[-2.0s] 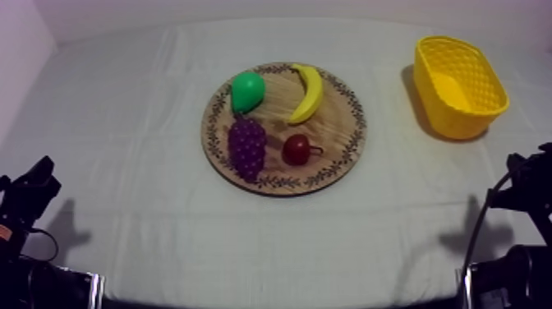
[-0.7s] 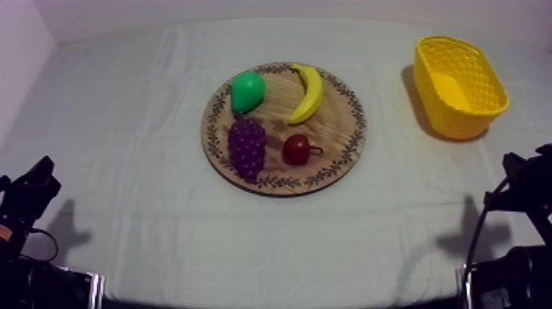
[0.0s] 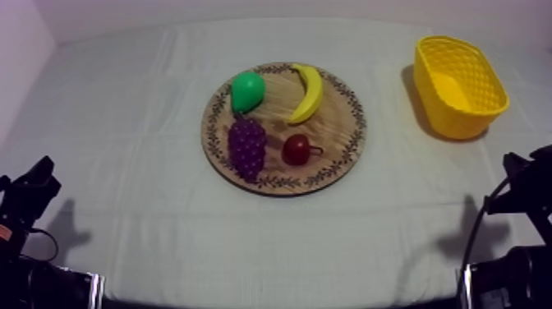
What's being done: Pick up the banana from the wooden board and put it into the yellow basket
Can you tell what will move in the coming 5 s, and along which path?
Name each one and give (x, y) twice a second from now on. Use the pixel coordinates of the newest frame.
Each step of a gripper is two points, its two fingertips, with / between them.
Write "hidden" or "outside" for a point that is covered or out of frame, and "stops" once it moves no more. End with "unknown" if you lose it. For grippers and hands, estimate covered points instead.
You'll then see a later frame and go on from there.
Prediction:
robot's right gripper: (507, 159)/(507, 158) (507, 158)/(508, 158) (514, 126)/(515, 126) (500, 39)/(500, 39) (405, 52)/(406, 52) (348, 58)/(351, 58) (313, 65)/(356, 68) (314, 71)/(357, 73) (303, 92)/(341, 91) (293, 99)/(329, 98) (299, 98)/(317, 97)

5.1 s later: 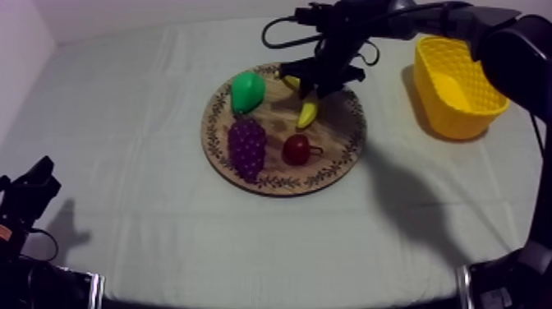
yellow banana: (304, 98) (322, 67) (378, 37) (436, 39) (458, 58) (473, 77) (460, 94) (456, 98) stops
robot's right gripper: (299, 97)/(317, 96) (311, 65)/(329, 65) (370, 33)/(388, 37) (448, 45)/(464, 52) (460, 67)/(475, 73) (467, 74)/(486, 82) (483, 74)/(489, 77) (498, 95)/(499, 95) (505, 150)/(505, 150) (506, 160)/(507, 160) (508, 158)/(509, 158)

